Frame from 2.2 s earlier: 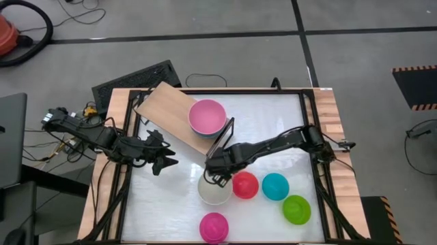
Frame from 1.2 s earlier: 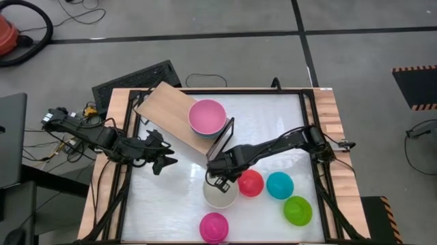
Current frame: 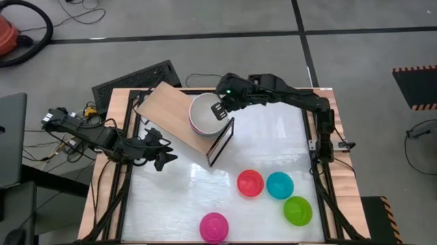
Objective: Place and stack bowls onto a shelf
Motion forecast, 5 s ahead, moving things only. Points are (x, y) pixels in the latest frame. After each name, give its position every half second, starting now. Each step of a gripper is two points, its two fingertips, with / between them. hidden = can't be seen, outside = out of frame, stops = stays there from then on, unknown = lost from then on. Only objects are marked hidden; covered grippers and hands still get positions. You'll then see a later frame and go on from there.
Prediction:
large white bowl: (209, 113) (208, 114) (208, 114) (208, 114) (208, 115) (208, 114) (204, 113) (191, 109) (188, 108) stops
large pink bowl: (208, 117) (208, 117) (208, 117) (208, 117) (208, 117) (208, 117) (205, 116) (192, 111) (189, 110) stops
large light blue bowl: (208, 120) (208, 120) (208, 120) (208, 120) (208, 120) (208, 120) (205, 119) (193, 115) (190, 114) stops
robot's left gripper: (173, 150)/(177, 157) (173, 149)/(177, 155) (173, 147)/(177, 153) (172, 146)/(177, 152) (171, 146)/(176, 152) (171, 146)/(176, 152) (171, 145)/(176, 151) (170, 144)/(175, 150) (171, 131)/(177, 136) (197, 148)/(202, 152) (213, 153)/(213, 153)
robot's right gripper: (222, 104)/(223, 104) (220, 103)/(225, 99) (213, 94)/(213, 94) (207, 95)/(207, 95) (233, 109)/(233, 109) (239, 124)/(239, 124) (227, 124)/(227, 124) (209, 117)/(209, 117) (211, 104)/(211, 104) (226, 99)/(227, 98) (244, 88)/(244, 88)

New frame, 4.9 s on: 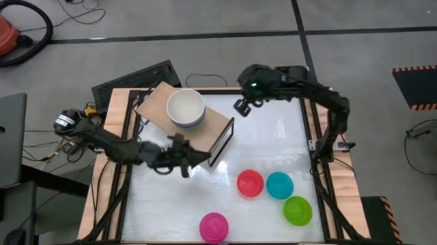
large white bowl: (186, 107) (186, 107) (186, 107) (184, 106) (180, 102) (174, 97) stops
large pink bowl: (186, 110) (186, 110) (186, 110) (185, 108) (181, 104) (175, 100) stops
large light blue bowl: (187, 113) (187, 113) (187, 113) (186, 112) (181, 108) (175, 103) stops
small red bowl: (250, 183) (250, 183) (250, 183) (250, 183) (250, 183) (250, 183) (250, 183) (250, 183) (250, 183) (250, 183) (247, 174)
robot's left gripper: (211, 154)/(211, 155) (220, 135)/(220, 135) (233, 135)/(233, 135) (231, 132)/(231, 132) (227, 121)/(227, 121) (222, 113)/(222, 113) (225, 120)/(225, 120) (175, 138)/(172, 141) (170, 154)/(160, 166) (163, 147)/(155, 157) (159, 133)/(156, 140)
robot's right gripper: (240, 92)/(240, 92) (257, 80)/(257, 80) (260, 82)/(260, 82) (260, 82)/(260, 82) (260, 83)/(260, 82) (262, 84)/(262, 84) (264, 90)/(264, 89) (262, 135)/(264, 131) (251, 173)/(255, 164) (253, 175)/(256, 167) (254, 169)/(254, 169)

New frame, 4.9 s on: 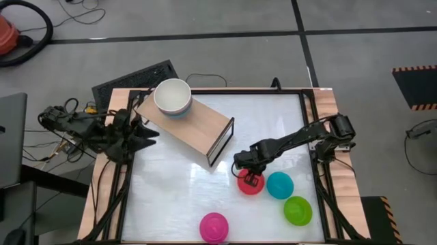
small red bowl: (251, 181) (232, 144) (211, 117) (210, 122) stops
small teal bowl: (280, 185) (280, 185) (280, 185) (280, 185) (280, 185) (280, 185) (280, 185) (280, 185) (281, 182) (274, 184) (243, 148)
robot's right gripper: (254, 172)/(254, 172) (237, 135)/(237, 135) (218, 109)/(218, 109) (216, 115)/(216, 115) (218, 117)/(219, 116) (214, 115)/(218, 111) (249, 138)/(252, 133) (284, 168)/(289, 163) (286, 174)/(291, 169) (283, 175)/(283, 175) (252, 144)/(252, 144)

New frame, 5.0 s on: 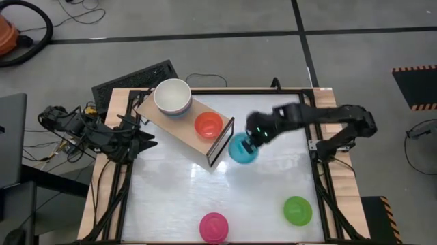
small teal bowl: (243, 148) (218, 123) (216, 123) (213, 122) stops
small green bowl: (298, 211) (298, 211) (298, 211) (298, 211) (298, 211) (298, 211) (298, 211) (289, 208) (280, 205) (270, 201) (253, 172)
robot's right gripper: (252, 144)/(252, 144) (225, 117)/(225, 117) (219, 114)/(219, 114) (219, 114)/(221, 112) (227, 111)/(231, 108) (262, 159)/(266, 154) (297, 198)/(303, 193) (297, 197)/(303, 191) (299, 196)/(299, 196) (281, 194)/(281, 194) (254, 140)/(254, 140)

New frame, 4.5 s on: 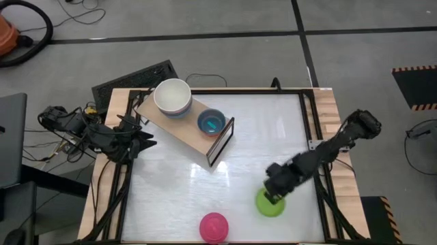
small green bowl: (270, 201) (253, 172) (236, 142) (219, 113) (216, 113) (215, 115) (214, 115) (214, 116) (213, 118) stops
robot's right gripper: (281, 194)/(281, 194) (254, 140)/(254, 140) (243, 103)/(244, 103) (230, 109)/(230, 109) (225, 111)/(225, 111) (225, 109)/(225, 109) (225, 109)/(225, 109) (223, 112)/(223, 112) (224, 112)/(225, 112) (222, 112)/(226, 109) (232, 155)/(235, 150)

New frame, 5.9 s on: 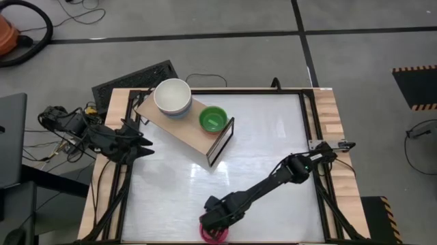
small magenta bowl: (214, 227) (214, 223) (207, 191) (210, 144) (213, 108) (216, 112) (216, 113) stops
robot's left gripper: (153, 145)/(155, 152) (152, 145)/(154, 152) (152, 144)/(154, 152) (152, 144)/(154, 151) (152, 138)/(156, 145) (152, 136)/(156, 142) stops
robot's right gripper: (220, 223)/(226, 214) (223, 211)/(224, 210) (217, 182)/(217, 182) (218, 124)/(219, 123) (220, 97)/(220, 97) (225, 105)/(225, 105) (225, 107)/(226, 106) (223, 106)/(228, 102) (213, 99)/(216, 95) (213, 98)/(216, 95) (219, 87)/(221, 83)

